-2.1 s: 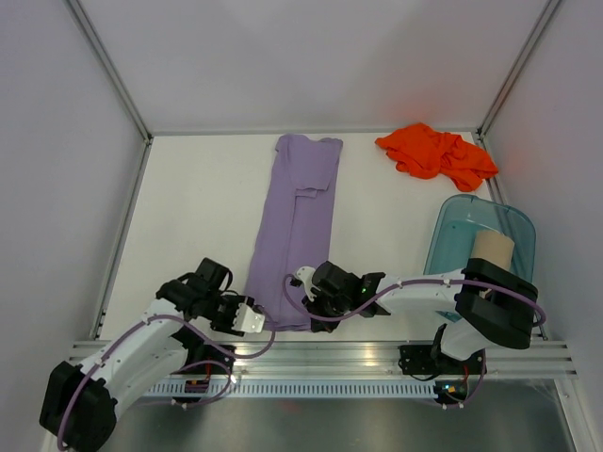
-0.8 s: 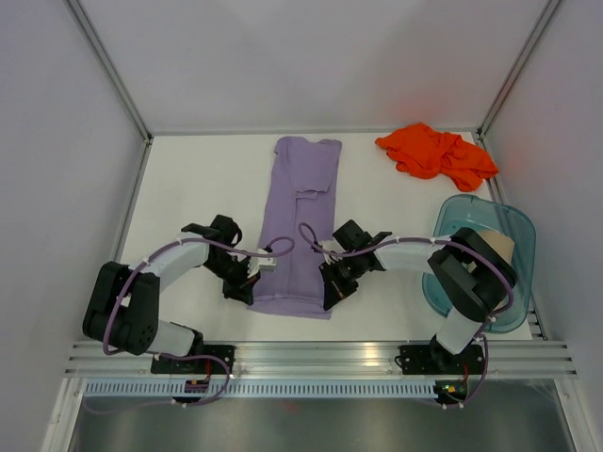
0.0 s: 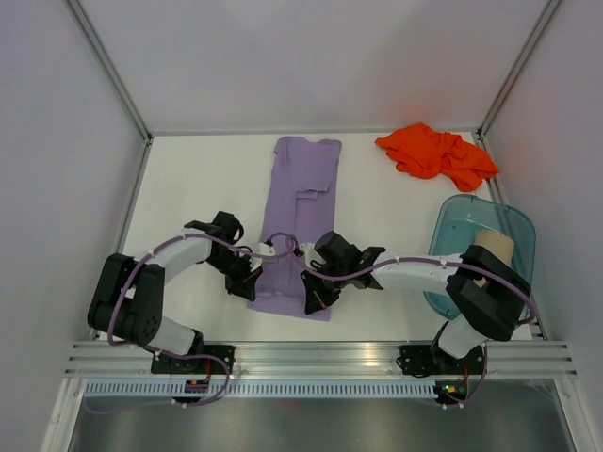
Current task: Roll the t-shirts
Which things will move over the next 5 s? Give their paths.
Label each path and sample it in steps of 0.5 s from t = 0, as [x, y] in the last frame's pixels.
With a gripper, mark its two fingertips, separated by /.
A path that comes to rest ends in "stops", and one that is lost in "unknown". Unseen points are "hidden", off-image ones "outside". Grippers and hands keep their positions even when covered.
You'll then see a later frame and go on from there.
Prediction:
robot's left gripper: [255, 298]/[255, 298] [248, 268]/[250, 273] [257, 290]/[256, 306] [256, 301]/[253, 317] [259, 302]/[259, 302] [258, 305]/[258, 305] [254, 303]/[254, 303] [253, 305]/[253, 305] [249, 306]/[249, 306] [244, 309]/[244, 309] [246, 310]/[246, 310]
robot's right gripper: [306, 312]/[306, 312] [313, 310]/[313, 310] [314, 307]/[314, 307] [314, 306]/[314, 306] [312, 311]/[315, 306] [318, 316]/[321, 309] [322, 316]/[325, 304] [317, 336]/[318, 320] [312, 334]/[312, 320] [305, 326]/[305, 326] [314, 310]/[314, 310]

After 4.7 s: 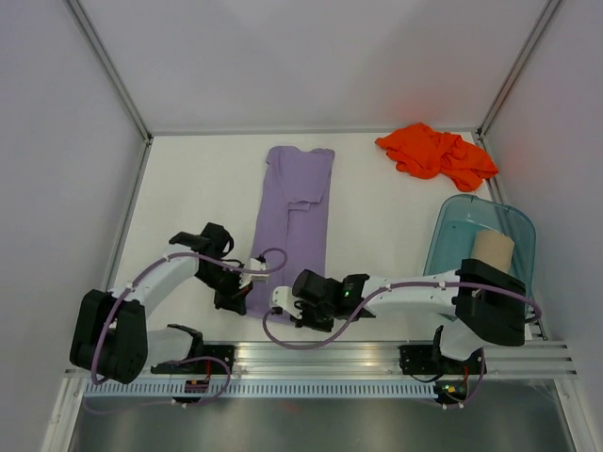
robot's left gripper: [245, 313]/[245, 313] [249, 301]/[249, 301] [250, 284]/[251, 284] [242, 265]/[245, 268] [249, 283]/[250, 300] [250, 295]/[249, 309] [249, 297]/[249, 297] [241, 304]/[241, 304] [245, 284]/[245, 284] [244, 268]/[247, 273] [236, 275]/[239, 288]
robot's right gripper: [310, 327]/[310, 327] [317, 298]/[317, 298] [316, 286]/[318, 284] [325, 264]/[330, 259] [322, 320]/[322, 309] [319, 312]/[320, 304] [320, 305]/[320, 305] [320, 306]/[320, 306] [321, 285]/[321, 285] [327, 267]/[331, 261] [309, 314]/[310, 302]

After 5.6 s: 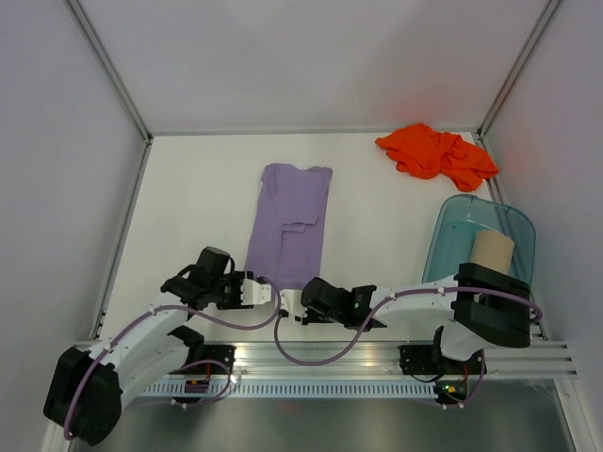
purple t-shirt: [287, 235] [287, 238] [284, 250] [284, 244] [284, 240] [283, 243] [283, 243] [282, 242] [276, 248] [270, 254] [268, 247]
robot's left gripper: [243, 285]/[243, 299] [243, 293]/[243, 293] [240, 292]/[240, 292] [241, 278]/[242, 280] [231, 259]/[234, 266] [234, 278]/[236, 295] [239, 285]/[239, 306] [241, 285]/[241, 285] [236, 308]/[236, 308] [233, 288]/[233, 288] [233, 279]/[234, 280]
robot's right gripper: [312, 309]/[312, 301] [311, 305]/[311, 305] [314, 305]/[314, 305] [313, 280]/[314, 280] [318, 270]/[320, 266] [309, 310]/[310, 300] [311, 311]/[312, 300] [309, 296]/[309, 296] [310, 310]/[310, 310] [304, 279]/[304, 279] [309, 265]/[315, 253]

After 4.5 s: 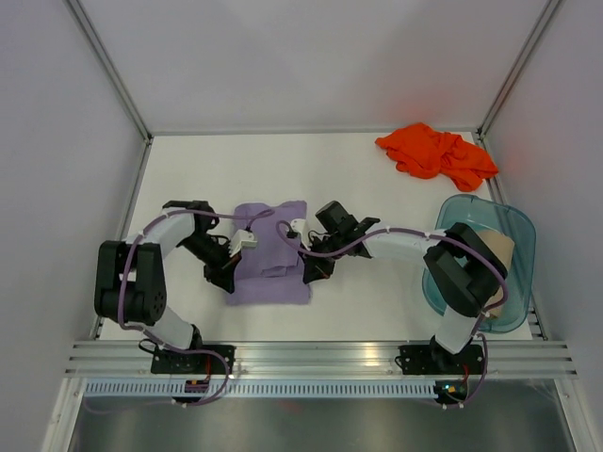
robot's left gripper: [233, 290]/[233, 290] [233, 279]/[234, 280] [233, 279]/[234, 279] [232, 274]/[233, 275] [223, 245]/[228, 255] [236, 270]/[237, 296] [236, 283]/[236, 283] [235, 285]/[235, 285] [234, 269]/[234, 270] [237, 269]/[237, 270] [237, 265]/[239, 274]
robot's right gripper: [304, 280]/[304, 280] [308, 264]/[314, 253] [303, 301]/[303, 283] [296, 280]/[296, 280] [294, 283]/[294, 283] [297, 289]/[297, 289] [299, 291]/[299, 291] [302, 288]/[302, 288] [313, 275]/[318, 267] [289, 273]/[296, 263] [306, 275]/[306, 275]

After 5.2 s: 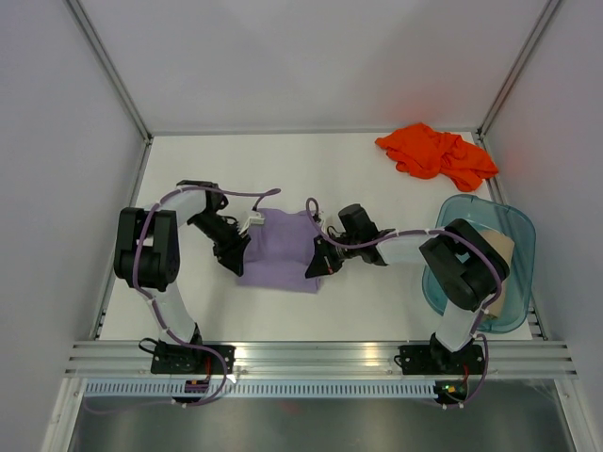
purple t-shirt: [280, 250] [284, 254] [284, 272] [285, 268] [285, 266] [285, 265] [285, 261] [283, 259] [278, 258] [275, 268] [278, 287]
robot's left gripper: [241, 268]/[243, 274] [248, 276]/[248, 276] [248, 284]/[248, 284] [241, 258]/[245, 264] [248, 270]/[249, 292] [253, 278]/[250, 301] [255, 283]/[254, 289] [253, 282]/[253, 286] [251, 282]/[251, 286] [245, 294]/[245, 297] [241, 285]/[242, 297]
robot's right gripper: [307, 275]/[307, 275] [310, 281]/[310, 281] [314, 294]/[314, 294] [314, 290]/[314, 290] [314, 285]/[314, 285] [313, 284]/[313, 284] [318, 262]/[327, 253] [319, 300]/[322, 278] [312, 291]/[314, 280] [307, 294]/[307, 294] [311, 303]/[311, 303]

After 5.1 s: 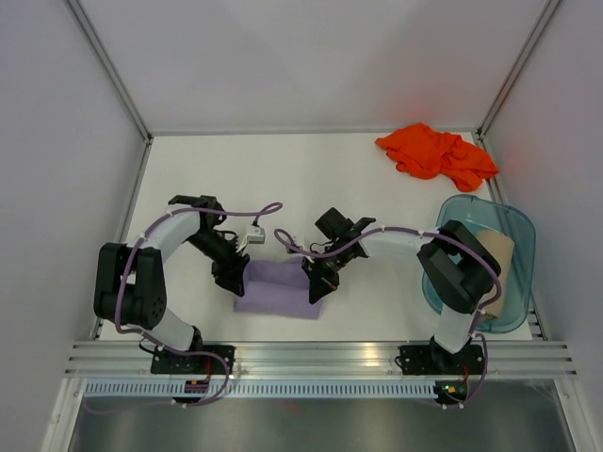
purple t-shirt: [278, 289] [274, 283] [274, 279] [273, 274] [272, 269] [272, 267] [270, 264] [264, 264] [263, 269] [271, 290] [274, 295]
robot's left gripper: [243, 282]/[244, 294] [246, 281]/[246, 281] [241, 276]/[241, 276] [231, 242]/[238, 249] [242, 265]/[245, 292] [243, 274]/[242, 288] [241, 276]/[241, 276] [239, 279]/[239, 280] [238, 282]/[238, 282] [239, 286]/[239, 300] [242, 284]/[242, 284]
robot's right gripper: [310, 300]/[310, 300] [305, 292]/[306, 286] [301, 281]/[301, 281] [302, 274]/[302, 274] [301, 274]/[301, 274] [299, 273]/[302, 272] [313, 269]/[318, 255] [293, 289]/[295, 270] [294, 274]/[294, 274] [303, 298]/[303, 298] [307, 297]/[307, 297]

